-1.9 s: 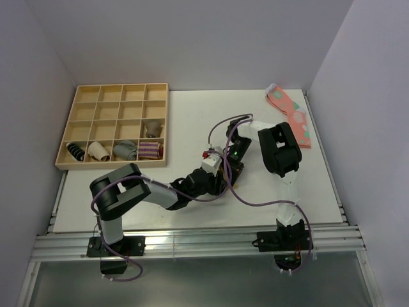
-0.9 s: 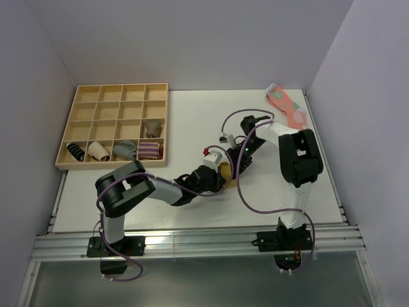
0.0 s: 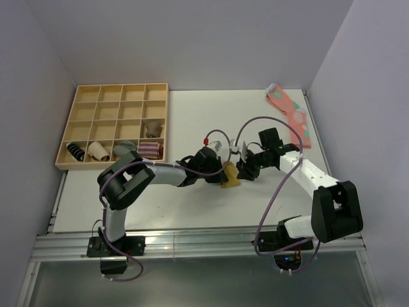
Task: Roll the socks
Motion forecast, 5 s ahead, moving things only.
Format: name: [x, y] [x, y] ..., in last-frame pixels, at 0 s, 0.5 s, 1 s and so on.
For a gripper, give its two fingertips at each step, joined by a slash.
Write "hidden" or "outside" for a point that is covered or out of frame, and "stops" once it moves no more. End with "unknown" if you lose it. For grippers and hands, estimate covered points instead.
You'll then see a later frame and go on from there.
yellow sock: [229, 175] [228, 177] [227, 177] [227, 177] [226, 178] [226, 181] [228, 182] [231, 182] [233, 182] stops
robot's left gripper: [227, 180]/[227, 180] [225, 181]/[225, 181] [226, 181]/[226, 181] [226, 181]/[226, 181] [225, 181]/[225, 181] [224, 188]/[224, 188] [225, 188]/[225, 188] [217, 188]/[221, 188] [215, 184]/[221, 186] [228, 178]/[234, 181] [228, 183]/[233, 186]
robot's right gripper: [237, 178]/[238, 171] [235, 187]/[235, 180] [230, 189]/[231, 182] [229, 189]/[229, 183] [228, 185]/[229, 183] [230, 188]/[230, 187] [232, 188]/[232, 188] [234, 186]/[235, 185] stops

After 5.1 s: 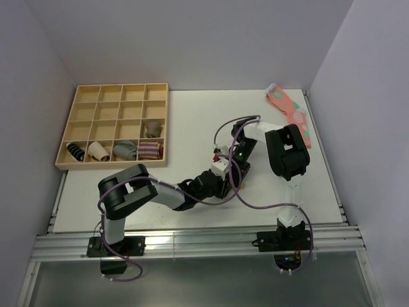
yellow sock: [235, 182] [235, 182] [234, 182] [233, 180] [230, 181] [228, 181] [227, 182] [227, 182] [225, 183] [223, 184] [226, 184]
robot's left gripper: [228, 182]/[232, 185] [231, 183]/[232, 184] [230, 183]/[231, 183] [229, 184]/[230, 184] [224, 184]/[225, 184] [224, 185]/[224, 184] [224, 185]/[225, 185] [224, 185]/[224, 185] [223, 185]/[223, 184] [219, 186]/[220, 186] [214, 183]/[219, 182]
robot's right gripper: [236, 187]/[237, 186] [237, 187]/[237, 186] [235, 187]/[237, 185] [234, 173]/[237, 169] [241, 178]/[243, 172] [235, 191]/[236, 183] [233, 190]/[233, 182] [232, 191]/[232, 184] [230, 187]/[230, 185] [228, 187]/[228, 185] [231, 188]/[232, 187]

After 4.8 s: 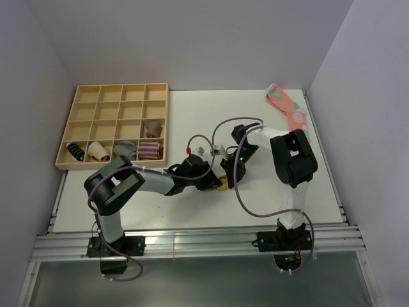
yellow sock: [225, 184] [228, 184] [233, 185] [233, 186] [233, 186] [234, 186] [234, 186] [235, 187] [232, 189] [230, 190] [228, 190]
robot's left gripper: [218, 185]/[221, 183] [208, 183]/[216, 185] [226, 176]/[233, 182] [225, 184]/[231, 190] [223, 183]/[229, 190] [226, 186]/[228, 187] [229, 187]/[230, 188] [231, 189]/[232, 190] [227, 193]/[228, 193] stops
robot's right gripper: [230, 187]/[230, 186] [233, 189]/[234, 188] [234, 189]/[235, 189] [235, 189]/[235, 189] [235, 190]/[235, 189] [235, 190]/[235, 189] [235, 189]/[237, 187] [234, 177]/[238, 172] [239, 172]/[241, 165] [241, 185]/[242, 176] [235, 194]/[235, 184]

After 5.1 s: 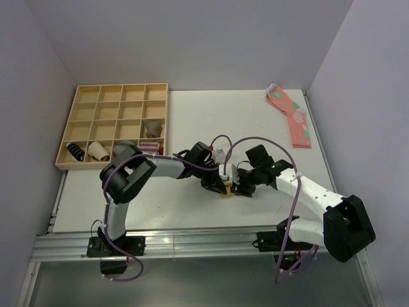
robot's left gripper: [224, 193]/[226, 193] [224, 193]/[225, 193] [222, 193]/[224, 193] [218, 193]/[220, 192] [211, 188]/[216, 186] [203, 183]/[211, 183] [204, 184]/[212, 188] [220, 191]/[227, 199] [220, 194]/[227, 205] [222, 193]/[228, 203] [229, 193]/[234, 203]
robot's right gripper: [235, 194]/[234, 183] [233, 196]/[232, 186] [232, 193]/[232, 191] [229, 193]/[229, 191] [224, 193]/[224, 191] [227, 195]/[227, 193] [230, 197]/[230, 196] [231, 200]/[232, 199] [231, 200]/[232, 199] [232, 200]/[233, 199] [237, 201]/[237, 200]

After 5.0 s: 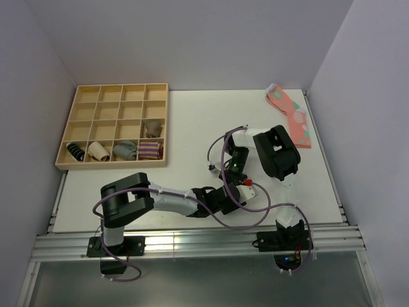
yellow sock: hidden hidden hidden hidden [254, 200] [253, 200] [242, 196] [231, 189] [223, 175] hidden hidden
robot's left gripper: [229, 193]/[234, 203] [234, 197]/[237, 204] [236, 198]/[238, 204] [239, 198]/[241, 204] [247, 200]/[249, 205] [246, 200]/[248, 205] [236, 196]/[238, 200] [225, 188]/[227, 192] [217, 175]/[220, 178] [193, 142]/[197, 144] [126, 112]/[131, 111]
robot's right gripper: [237, 201]/[237, 200] [241, 202]/[242, 201] [243, 201]/[244, 200] [243, 197]/[246, 195] [237, 179]/[242, 175] [242, 160]/[248, 156] [244, 154]/[251, 150] [246, 152]/[253, 148] stops

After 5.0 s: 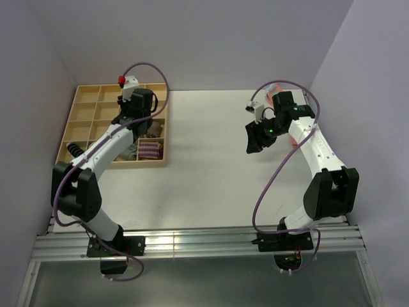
robot's left gripper: [126, 112]/[131, 111] [122, 130]/[125, 129] [126, 136]/[129, 135] [127, 136]/[131, 135] [127, 136]/[131, 135] [127, 136]/[134, 134] [125, 136]/[135, 133] [125, 135]/[137, 130] [124, 127]/[136, 123] [133, 109]/[148, 103] [174, 145]/[189, 144]
robot's right gripper: [248, 152]/[255, 147] [248, 155]/[255, 150] [249, 159]/[256, 154] [249, 159]/[256, 154] [249, 159]/[256, 154] [249, 159]/[256, 154] [249, 159]/[256, 154] [249, 159]/[256, 154] [249, 159]/[256, 154] [248, 153]/[256, 148] [248, 147]/[263, 136]

